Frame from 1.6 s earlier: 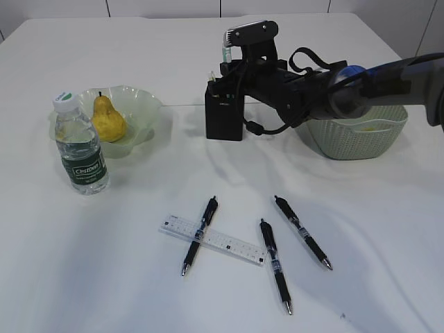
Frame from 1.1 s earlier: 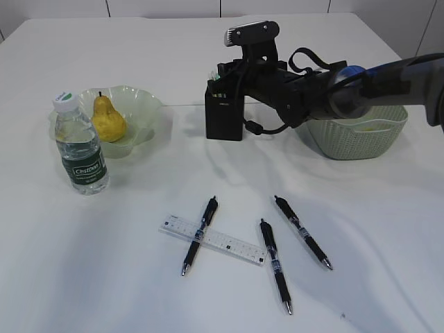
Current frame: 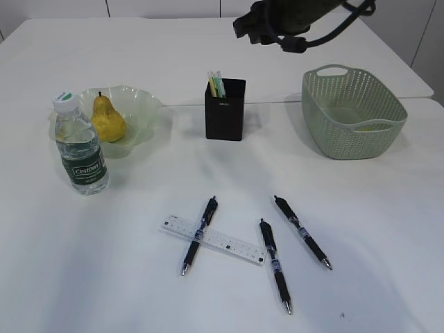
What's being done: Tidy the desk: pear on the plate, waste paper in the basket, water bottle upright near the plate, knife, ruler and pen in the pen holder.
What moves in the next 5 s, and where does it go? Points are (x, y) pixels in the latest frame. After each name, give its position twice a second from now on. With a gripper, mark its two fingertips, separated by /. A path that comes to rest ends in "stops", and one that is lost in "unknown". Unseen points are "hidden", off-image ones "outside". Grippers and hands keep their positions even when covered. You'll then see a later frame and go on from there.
robot's right gripper: (255, 37)/(272, 31) (232, 100)/(247, 89) (193, 169)/(207, 157) (193, 189)/(206, 176) (211, 224)/(224, 210) (208, 225)/(222, 210) (206, 230)/(227, 204) (205, 237)/(219, 208) (209, 253)/(222, 225) (209, 255)/(222, 227) (206, 256)/(221, 229)

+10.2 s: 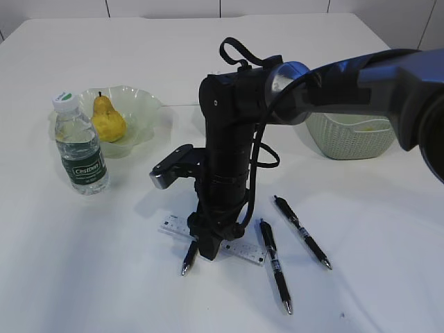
clear plastic ruler: (213, 240) (213, 240) (215, 238) (216, 240) (209, 240) (203, 229) (201, 213) (198, 166) (185, 117) (181, 93) (193, 62)
robot's right gripper: (208, 255)/(225, 228) (212, 251)/(225, 231) (215, 249)/(223, 235) (216, 251)/(224, 238) (207, 249)/(217, 236) (200, 238)/(211, 227) (195, 217)/(208, 206) (195, 169)/(210, 160) (184, 123)/(200, 115) (180, 105)/(196, 98) (189, 75)/(205, 68)

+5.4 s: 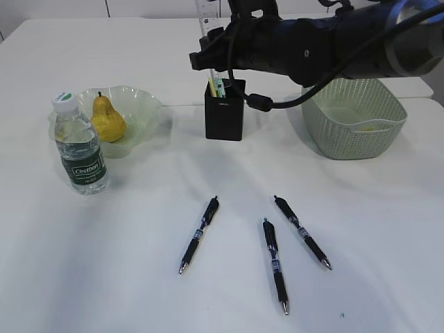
clear plastic ruler: (212, 42) (219, 43) (220, 38) (229, 45) (228, 54) (228, 66) (227, 72) (227, 73) (223, 87) (220, 98) (220, 98)
robot's right gripper: (210, 45)/(227, 39) (212, 51)/(228, 45) (205, 46)/(220, 40) (225, 44)/(240, 40) (222, 60)/(237, 56) (222, 65)/(236, 60) (222, 70)/(236, 66) (222, 73)/(236, 69) (220, 78)/(240, 73) (219, 65)/(239, 59) (227, 59)/(249, 52)

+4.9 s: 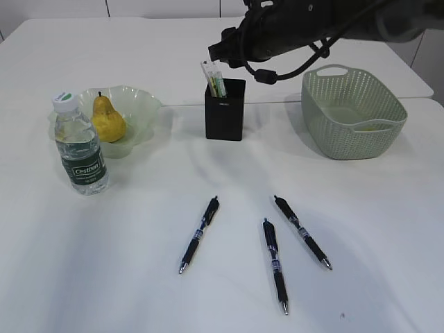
robot's right gripper: (224, 56)/(245, 50) (246, 55)/(269, 48) (268, 29)/(296, 26) (327, 141)/(356, 132) (309, 189)/(335, 181) (297, 207)/(320, 198) (294, 227)/(315, 219) (294, 234)/(315, 226) stops

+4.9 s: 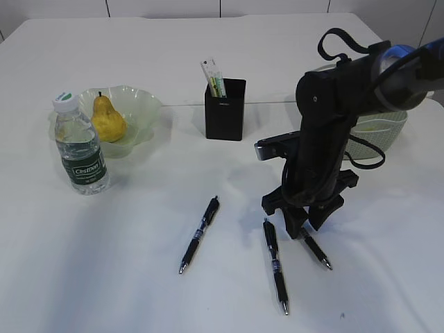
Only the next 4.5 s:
robot's right gripper: (292, 235)/(313, 227) (292, 234)/(313, 226) (291, 233)/(312, 225) (290, 232)/(310, 224) (288, 228)/(308, 220) (287, 224)/(307, 217) (290, 226)/(310, 219) (295, 232)/(316, 225) (295, 236)/(315, 229) (302, 231)/(307, 229)

